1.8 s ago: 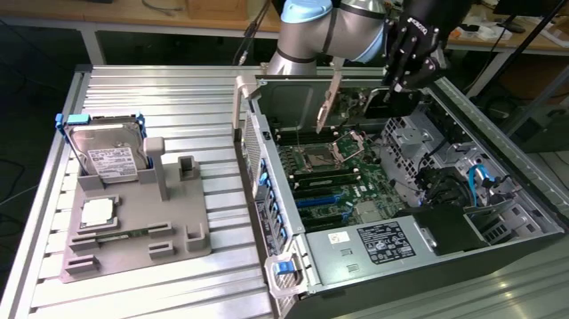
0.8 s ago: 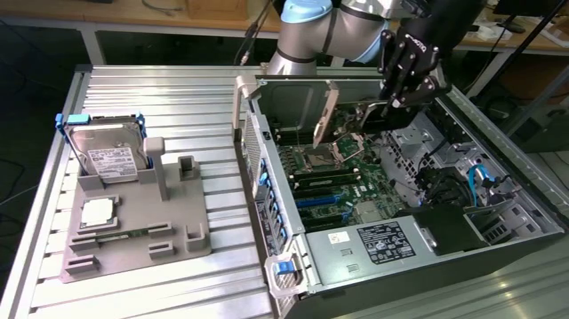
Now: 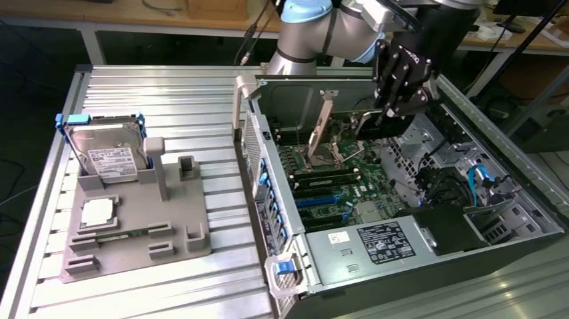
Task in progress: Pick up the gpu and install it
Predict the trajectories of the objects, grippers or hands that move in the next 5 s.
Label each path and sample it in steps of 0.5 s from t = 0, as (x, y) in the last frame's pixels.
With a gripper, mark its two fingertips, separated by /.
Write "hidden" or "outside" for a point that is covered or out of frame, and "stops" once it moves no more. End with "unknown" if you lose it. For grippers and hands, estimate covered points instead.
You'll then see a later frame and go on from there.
graphics card with metal bracket: (361, 123) (359, 128) (356, 133) (354, 138) (352, 142) (349, 145) (347, 148) (344, 152) (342, 156) (340, 161) (338, 164)
gripper: (378, 112)/(383, 120) (376, 117)/(381, 125) (374, 122)/(379, 130) (371, 126)/(376, 134) (369, 128)/(374, 136) (366, 130)/(370, 138) (364, 134)/(368, 143) (362, 139)/(367, 147) (360, 145)/(365, 153) (356, 149)/(361, 157) (352, 152)/(357, 161)

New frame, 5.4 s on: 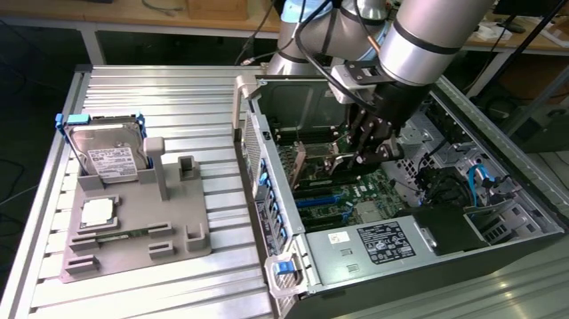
graphics card with metal bracket: (336, 166) (334, 169) (332, 172) (330, 175) (328, 177) (326, 180) (324, 182) stops
gripper: (350, 155)/(354, 163) (347, 158)/(351, 166) (344, 161)/(348, 169) (342, 164)/(346, 173) (341, 167)/(345, 176) (339, 170)/(343, 178) (337, 172)/(341, 180) (336, 171)/(339, 180) stops

